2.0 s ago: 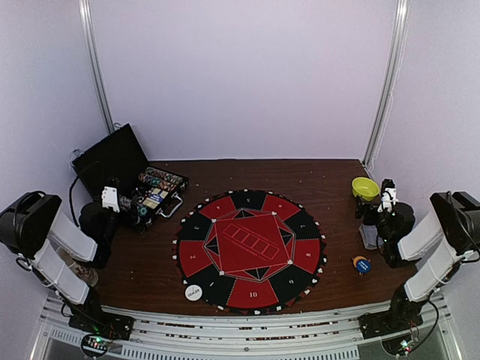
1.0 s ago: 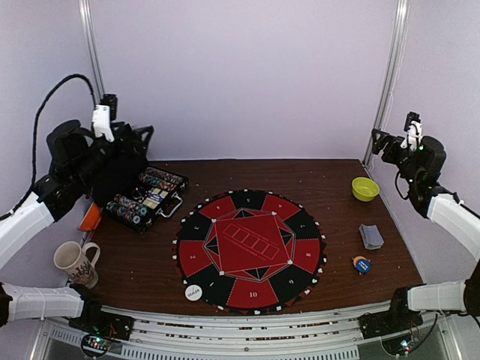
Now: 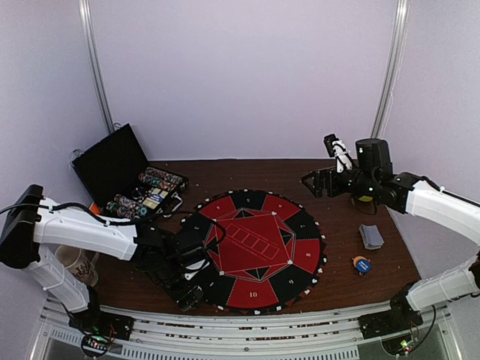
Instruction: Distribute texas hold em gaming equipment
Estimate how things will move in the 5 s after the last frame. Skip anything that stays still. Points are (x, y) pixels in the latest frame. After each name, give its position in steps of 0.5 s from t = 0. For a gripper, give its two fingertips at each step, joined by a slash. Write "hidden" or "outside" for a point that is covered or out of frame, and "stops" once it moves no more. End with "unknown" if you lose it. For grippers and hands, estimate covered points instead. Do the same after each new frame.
left gripper: (185, 310)/(200, 296) (187, 303)/(203, 292) (187, 301)/(201, 290) (190, 297)/(203, 287) (187, 293)/(201, 282) (203, 244)/(215, 234) (224, 212)/(234, 203) (236, 206)/(247, 198) (238, 203)/(250, 195) (245, 201)/(257, 188) (224, 203)/(238, 189)
right gripper: (316, 196)/(301, 180) (313, 200)/(299, 184) (311, 203)/(297, 187) (311, 205)/(296, 189) (309, 205)/(296, 189) (309, 197)/(295, 182) (310, 196)/(298, 182) (311, 196)/(301, 182) (312, 199)/(302, 184) (326, 197)/(321, 182) (342, 224)/(339, 209)

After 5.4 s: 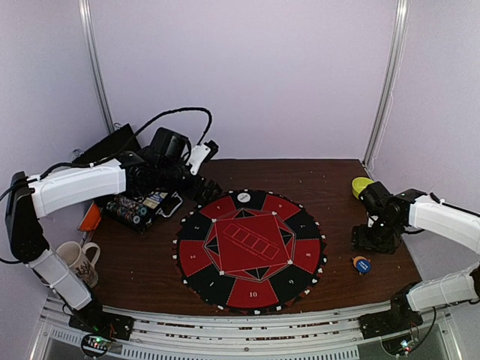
left gripper: (205, 204)/(221, 190) (203, 205)/(219, 191) (200, 208)/(217, 193) (200, 208)/(216, 193) (199, 208)/(216, 193) (198, 209)/(215, 195) (195, 211)/(213, 196) (193, 211)/(211, 196) stops
right gripper: (355, 248)/(354, 232) (358, 262)/(354, 249) (362, 268)/(354, 258) (366, 271)/(355, 260) (369, 272)/(355, 260) (369, 272)/(355, 260) (369, 272)/(354, 259) (369, 272)/(355, 260) (369, 272)/(356, 261) (368, 271)/(357, 261) (368, 267)/(357, 257)

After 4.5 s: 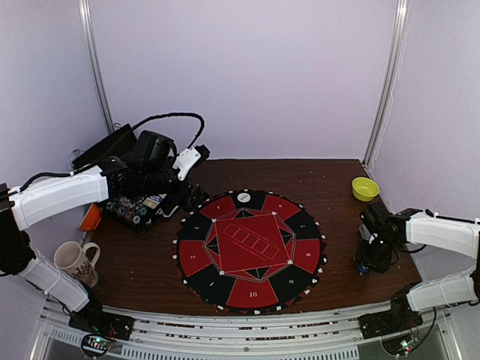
blue small blind button: (364, 265) (364, 262) (350, 234) (322, 232) (313, 234) stops
left gripper: (191, 211)/(209, 196) (191, 211)/(209, 196) (184, 200)/(200, 187) (174, 187)/(185, 172) (171, 184)/(181, 169) (171, 184)/(182, 168) (173, 183)/(183, 168) (173, 183)/(184, 168) stops
right gripper: (368, 271)/(357, 261) (368, 267)/(357, 257) (354, 239)/(341, 231) (327, 236)/(315, 228) (319, 237)/(307, 229) (325, 237)/(315, 229) (344, 241)/(341, 227) (358, 252)/(355, 236) (365, 261)/(355, 250) (369, 266)/(356, 256) (371, 267)/(358, 256)

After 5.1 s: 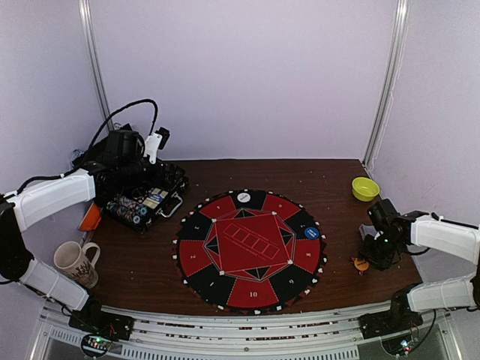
orange big blind button: (361, 264) (361, 264) (361, 264) (360, 263) (360, 258) (358, 247) hidden hidden (261, 299) stops
right gripper: (371, 267)/(358, 256) (366, 266)/(352, 257) (366, 266)/(351, 258) (366, 266)/(352, 259) (366, 261)/(353, 255) (348, 259)/(334, 252) (294, 288)/(281, 278) (260, 308)/(247, 295) (258, 294)/(245, 278) (329, 231)/(327, 213) (368, 218)/(369, 200)

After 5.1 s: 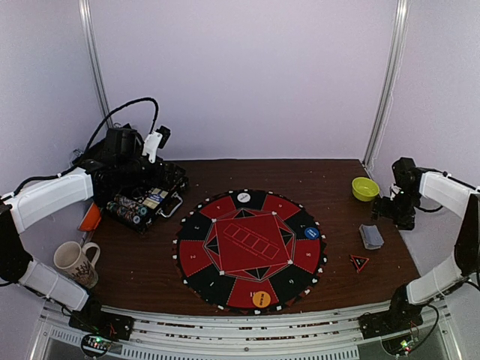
deck of blue playing cards: (371, 236) (371, 236) (371, 236) (371, 236) (366, 235) (360, 234) (307, 233) (258, 260) (222, 287) (219, 293) (219, 291)
left gripper: (174, 186)/(185, 171) (174, 186)/(185, 171) (173, 187)/(185, 172) (173, 187)/(185, 172) (173, 186)/(184, 171) (173, 186)/(184, 171) (172, 185)/(183, 170) (158, 199)/(164, 181) (154, 204)/(160, 184) (154, 198)/(161, 178) (160, 190)/(173, 173)
right gripper: (373, 219)/(374, 201) (368, 226)/(377, 212) (363, 233)/(379, 224) (361, 238)/(380, 232) (357, 237)/(375, 230) (352, 237)/(369, 229) (299, 239)/(313, 227) (245, 262)/(267, 267) (209, 291)/(235, 295) (205, 301)/(231, 305) (205, 296)/(232, 300)

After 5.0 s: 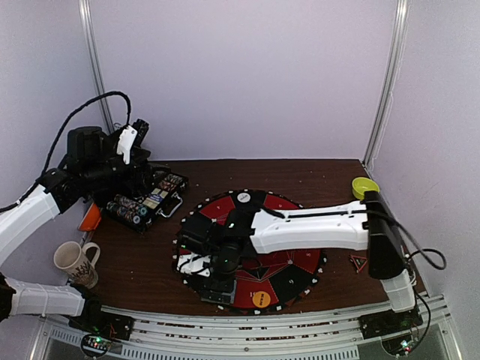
deck of blue playing cards: (219, 291) (219, 291) (219, 291) (219, 291) (220, 291) (221, 292) (219, 294) (208, 302) (209, 299) (204, 304) (204, 304)
left gripper: (158, 187)/(171, 169) (174, 222)/(194, 203) (190, 257)/(216, 236) (206, 292)/(239, 270) (212, 301)/(246, 279) (214, 301)/(247, 281) (212, 303)/(244, 285) (199, 309)/(230, 296) (202, 303)/(235, 284) (185, 260)/(210, 240) (137, 182)/(145, 167)
right gripper: (203, 297)/(231, 301) (228, 290)/(243, 289) (254, 283)/(255, 277) (280, 275)/(266, 265) (285, 274)/(269, 263) (285, 274)/(269, 263) (285, 274)/(269, 263) (286, 274)/(269, 263) (287, 273)/(269, 262) (287, 268)/(271, 257) (289, 262)/(273, 251)

